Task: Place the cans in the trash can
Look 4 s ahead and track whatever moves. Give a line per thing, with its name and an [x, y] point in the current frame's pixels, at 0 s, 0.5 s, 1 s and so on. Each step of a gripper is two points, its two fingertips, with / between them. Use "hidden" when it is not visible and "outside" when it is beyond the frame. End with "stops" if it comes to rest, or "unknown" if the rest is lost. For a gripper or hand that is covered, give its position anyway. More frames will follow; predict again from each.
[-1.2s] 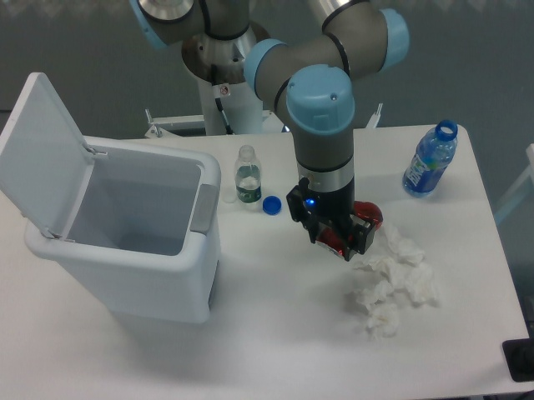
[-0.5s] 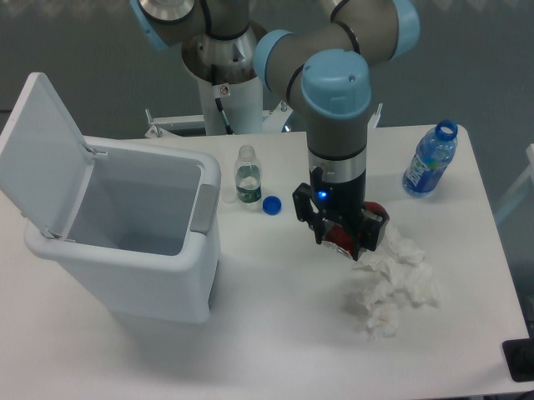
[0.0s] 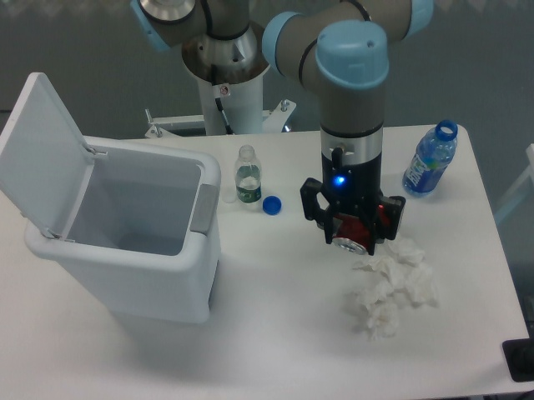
red soda can: [360, 228] [339, 214] [285, 184] [235, 176] [188, 175] [141, 174] [140, 196] [174, 262] [174, 262]
gripper: [369, 251]/[335, 242] [359, 240]/[321, 237] [307, 205]/[265, 203] [223, 183]/[175, 174] [161, 190]/[114, 178] [144, 200]/[96, 186] [148, 207]/[96, 192] [152, 211]/[94, 193] [200, 213]/[134, 194]

